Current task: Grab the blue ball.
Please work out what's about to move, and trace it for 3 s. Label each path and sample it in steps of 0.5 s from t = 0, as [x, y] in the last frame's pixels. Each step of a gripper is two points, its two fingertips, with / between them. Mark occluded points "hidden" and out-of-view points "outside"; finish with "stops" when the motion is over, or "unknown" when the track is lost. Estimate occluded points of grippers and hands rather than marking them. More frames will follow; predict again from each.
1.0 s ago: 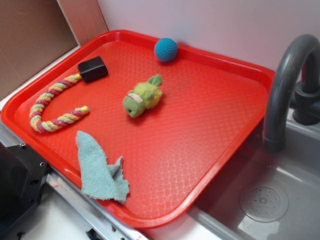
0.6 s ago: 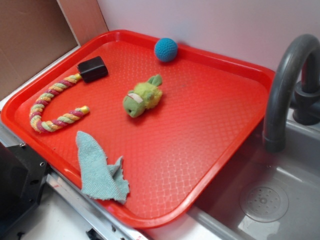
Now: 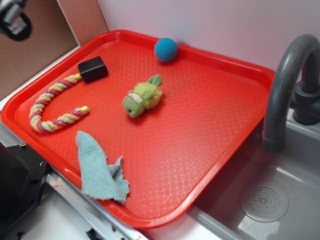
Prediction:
robot's right gripper: [5, 17]/[29, 27] [63, 25]/[92, 34] [119, 19]/[147, 26] [152, 35]/[175, 45] [157, 43]/[180, 52] [160, 48]/[175, 54] [152, 50]/[163, 54]

